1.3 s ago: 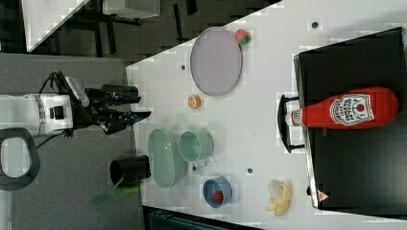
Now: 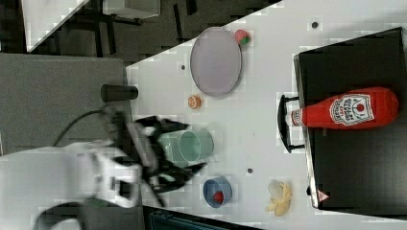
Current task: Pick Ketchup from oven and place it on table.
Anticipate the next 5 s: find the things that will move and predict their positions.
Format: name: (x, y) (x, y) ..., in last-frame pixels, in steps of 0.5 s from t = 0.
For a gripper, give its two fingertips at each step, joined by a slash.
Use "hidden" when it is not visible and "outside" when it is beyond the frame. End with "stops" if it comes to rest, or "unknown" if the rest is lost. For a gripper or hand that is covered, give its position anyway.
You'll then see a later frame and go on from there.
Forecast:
red plush ketchup bottle: (347, 110) (347, 110) (347, 110) (347, 110) (343, 108) (339, 106) (330, 104) (272, 108) (214, 113) (176, 119) (212, 130)
black robot gripper: (189, 126)/(207, 164) (261, 120)/(274, 164) (310, 108)/(320, 155) (340, 91)/(349, 139) (333, 88)/(344, 134) (326, 86)/(337, 130) (314, 84)/(326, 126) (260, 92)/(274, 125) (205, 100)/(221, 125) (170, 109)/(187, 128) (201, 118)/(215, 137)

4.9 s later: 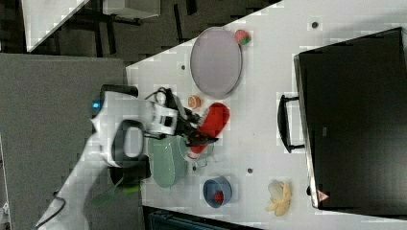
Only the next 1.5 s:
red plush ketchup bottle: (209, 130) (223, 132) (236, 134) (249, 137)
black robot gripper: (204, 120)/(218, 139) (190, 110)/(204, 131) (176, 99)/(191, 123) (162, 89)/(177, 115)

